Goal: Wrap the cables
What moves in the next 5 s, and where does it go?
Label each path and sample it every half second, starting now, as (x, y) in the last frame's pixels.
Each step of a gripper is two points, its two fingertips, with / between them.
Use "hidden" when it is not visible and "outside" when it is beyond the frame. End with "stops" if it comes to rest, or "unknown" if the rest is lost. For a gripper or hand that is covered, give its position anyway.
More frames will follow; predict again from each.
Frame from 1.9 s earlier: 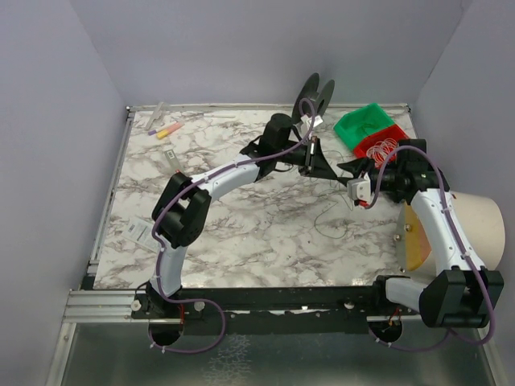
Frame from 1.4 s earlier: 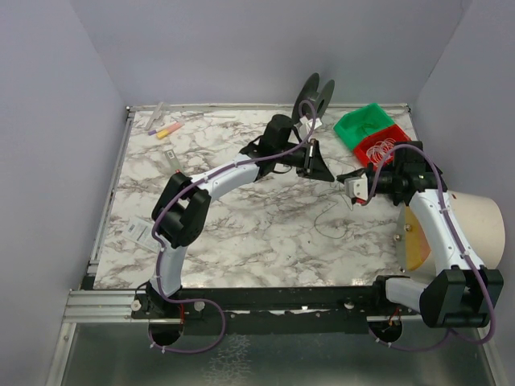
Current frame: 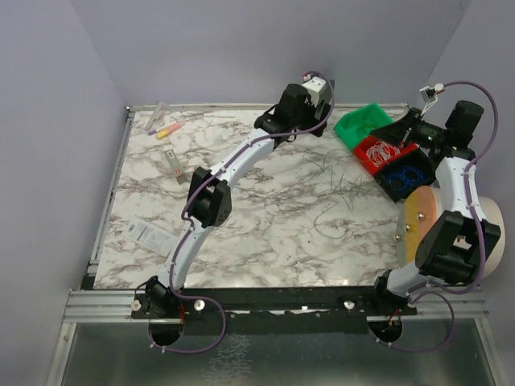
black spool: (315, 109) (313, 114) (312, 119) (305, 130) (279, 159) (264, 165) (257, 162) (253, 177) stops
robot's left gripper: (300, 111)/(322, 122) (299, 108)/(320, 118) (316, 115)/(316, 115) (291, 127)/(291, 127) (265, 160)/(265, 160) (263, 173)/(263, 173) (263, 157)/(263, 157) (258, 173)/(260, 178) (257, 140)/(267, 169) (269, 116)/(265, 146) (289, 139)/(279, 161)
robot's right gripper: (371, 132)/(371, 132) (371, 134)/(371, 134) (370, 135)/(370, 135) (355, 124)/(355, 124) (303, 125)/(303, 125) (279, 149)/(279, 149) (285, 141)/(285, 141) (286, 151)/(286, 151) (286, 156)/(286, 156) (283, 164)/(283, 164) (284, 165)/(284, 165)

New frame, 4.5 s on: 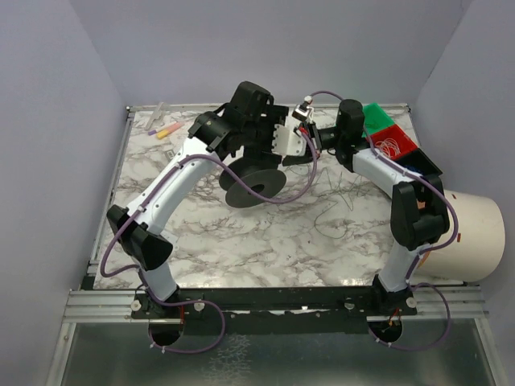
robot's left gripper: (269, 117)/(265, 147) (290, 140)/(279, 161) (285, 149)/(275, 166) (279, 158)/(278, 161) (275, 166)/(275, 166) (280, 168)/(280, 168) (290, 168)/(290, 168) (278, 170)/(278, 170) (278, 187)/(278, 187) (284, 196)/(284, 196) (284, 197)/(284, 197)
robot's right gripper: (283, 164)/(283, 164) (283, 165)/(283, 165) (282, 166)/(282, 166) (282, 167)/(282, 167) (289, 160)/(287, 160) (311, 142)/(309, 141) (324, 117)/(333, 106) (320, 170)/(322, 155) (308, 170)/(308, 154) (295, 184)/(293, 170) (291, 183)/(291, 183)

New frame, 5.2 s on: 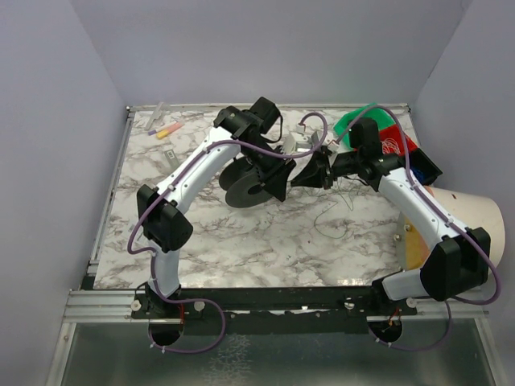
robot's left gripper: (282, 194)/(283, 199) (246, 158)/(255, 173) (242, 152)/(256, 174) (265, 134)/(278, 153) (280, 125)/(290, 136) (291, 126)/(295, 131) (286, 134)/(286, 134) (274, 158)/(274, 158) (273, 160)/(273, 160) (276, 163)/(276, 163) (277, 164)/(277, 164)
robot's right gripper: (291, 183)/(291, 183) (288, 169)/(288, 169) (284, 156)/(284, 156) (292, 134)/(292, 134) (296, 130)/(296, 130) (296, 130)/(296, 130) (289, 134)/(289, 133) (285, 148)/(287, 141) (278, 156)/(280, 150) (277, 154)/(278, 151) (276, 154)/(277, 153)

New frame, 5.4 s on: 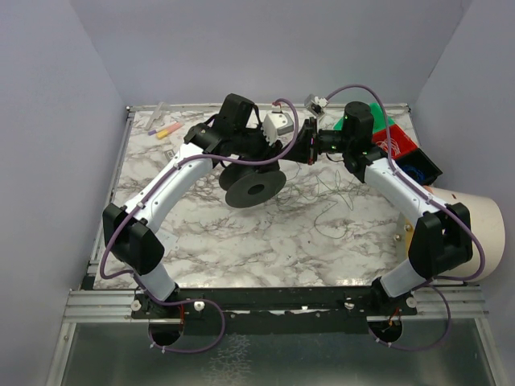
black spool: (253, 180) (253, 180) (253, 180) (252, 180) (249, 181) (248, 181) (241, 180) (236, 180) (243, 180) stops
robot's left gripper: (275, 160)/(279, 169) (246, 151)/(259, 176) (251, 169)/(257, 192) (240, 165)/(247, 191) (235, 157)/(244, 184) (234, 160)/(244, 187) (236, 164)/(245, 183) (245, 183)/(245, 183) (259, 185)/(259, 185) (257, 180)/(257, 180) (258, 179)/(258, 179)
robot's right gripper: (276, 155)/(276, 155) (277, 152)/(277, 152) (273, 152)/(273, 152) (271, 157)/(271, 157) (272, 173)/(272, 173) (274, 166)/(274, 166) (273, 163)/(273, 163) (273, 158)/(273, 158) (273, 159)/(273, 159) (273, 166)/(273, 166) (272, 170)/(272, 170)

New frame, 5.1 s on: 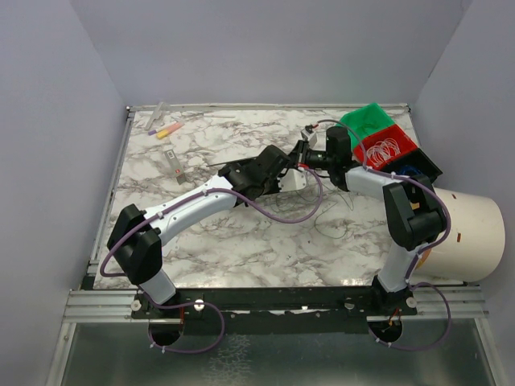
robot's right gripper: (271, 170)/(271, 170) (271, 170)/(272, 171) (270, 161)/(274, 163) (272, 159)/(277, 159) (271, 160)/(271, 160) (269, 170)/(269, 170) (272, 171)/(272, 171) (267, 161)/(267, 161) (269, 177)/(269, 177) (269, 178)/(269, 178) (273, 169)/(273, 169)

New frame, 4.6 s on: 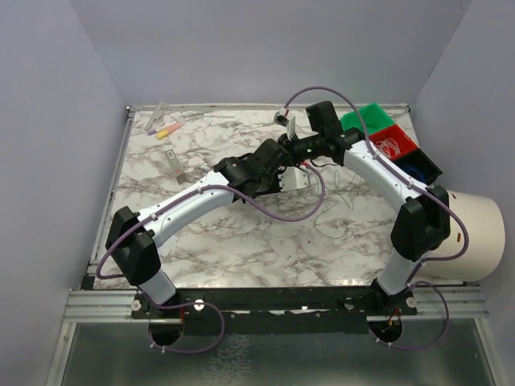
black spool: (245, 177) (245, 177) (247, 178) (247, 179) (249, 182) (251, 185) (252, 185) (252, 184) (253, 185) (256, 192) (257, 199)
robot's left gripper: (262, 182)/(262, 182) (262, 181)/(262, 181) (261, 184)/(261, 184) (262, 189)/(262, 189) (261, 191)/(261, 191) (264, 191)/(264, 191) (265, 185)/(265, 185) (264, 182)/(264, 182) (265, 196)/(265, 196) (267, 200)/(267, 200) (270, 180)/(268, 209)
robot's right gripper: (268, 174)/(269, 174) (274, 172)/(274, 172) (274, 181)/(274, 181) (274, 187)/(274, 187) (273, 191)/(273, 191) (276, 196)/(276, 196) (280, 181)/(280, 177) (291, 154)/(294, 147) (286, 177)/(286, 166) (278, 188)/(278, 182) (277, 182)/(277, 182)

